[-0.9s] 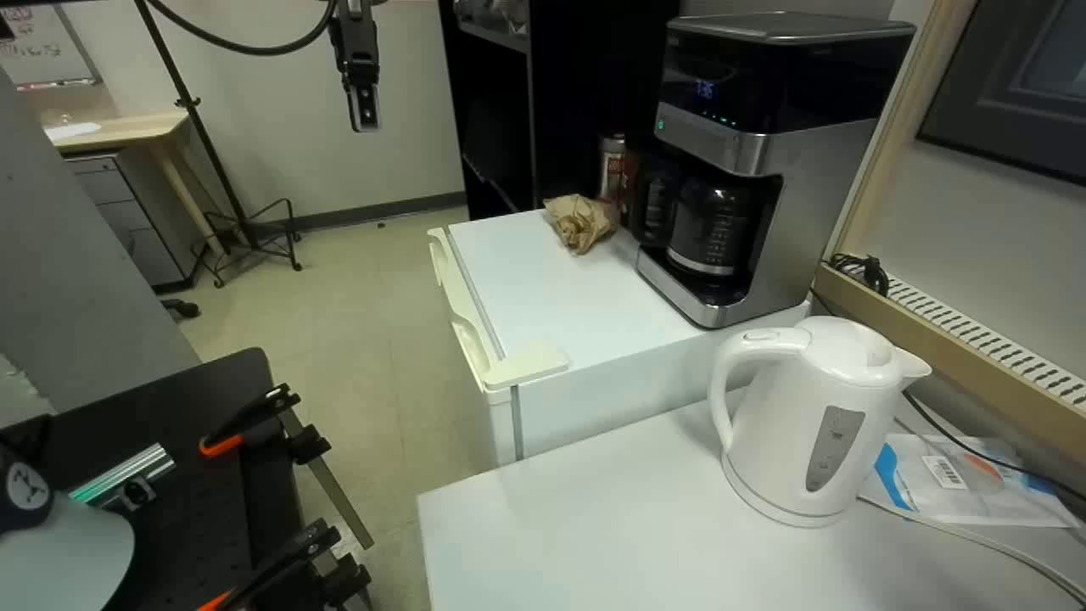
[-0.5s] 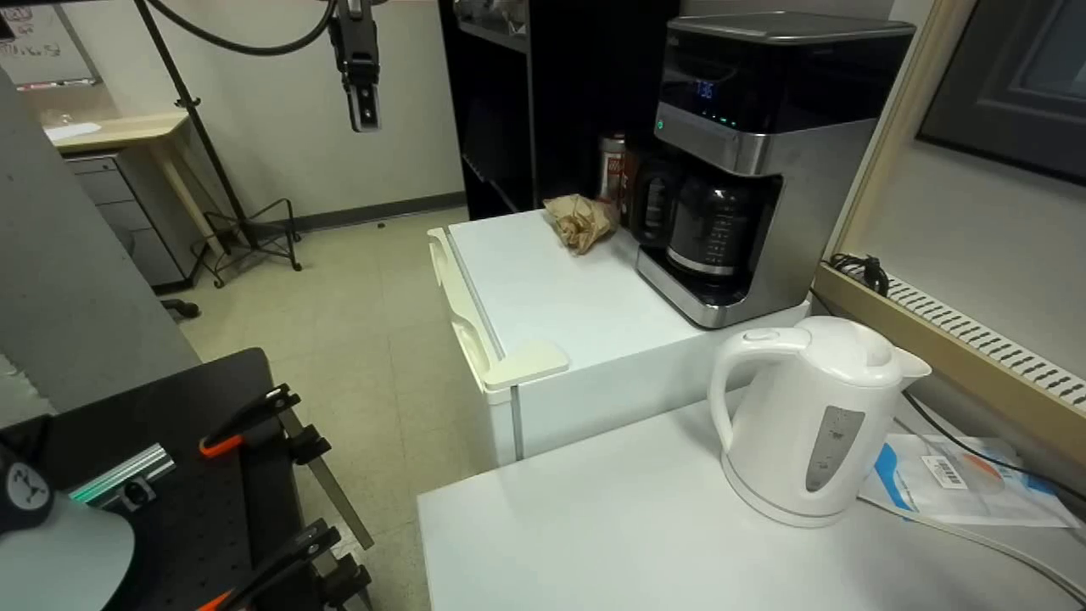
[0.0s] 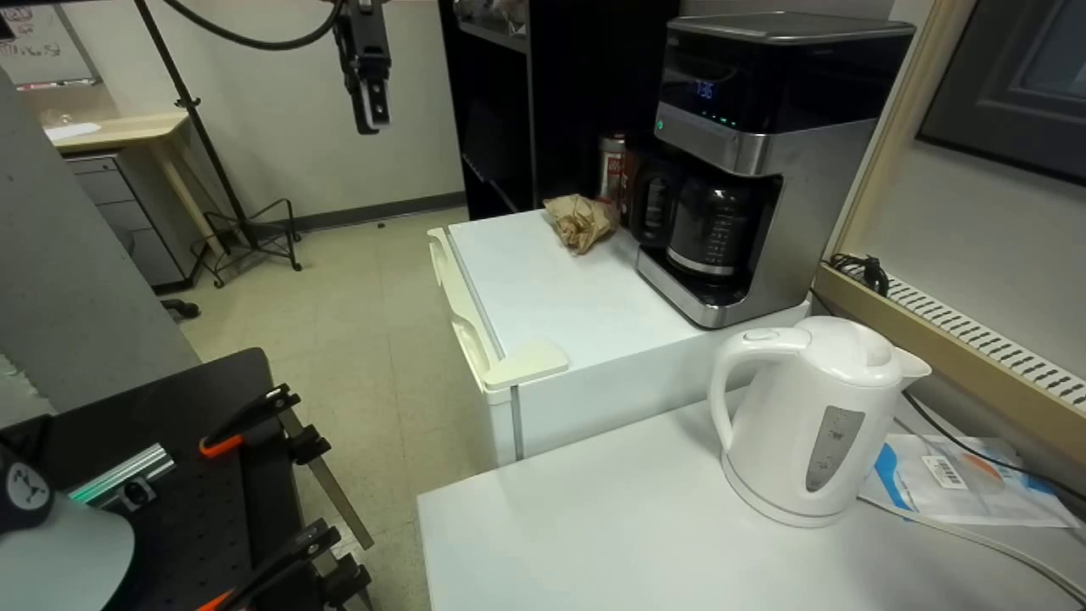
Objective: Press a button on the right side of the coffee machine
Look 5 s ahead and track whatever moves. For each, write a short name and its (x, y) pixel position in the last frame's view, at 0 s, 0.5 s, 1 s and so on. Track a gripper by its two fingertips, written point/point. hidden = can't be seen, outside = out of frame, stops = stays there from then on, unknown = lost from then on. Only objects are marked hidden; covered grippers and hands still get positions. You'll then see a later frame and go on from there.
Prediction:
gripper: (385, 129)/(375, 136) (425, 129)/(398, 151) (491, 134)/(475, 152) (564, 124)/(563, 124) (619, 122)/(619, 122) (666, 120)/(665, 121) (695, 130)/(694, 130) (715, 131)/(714, 132) stops

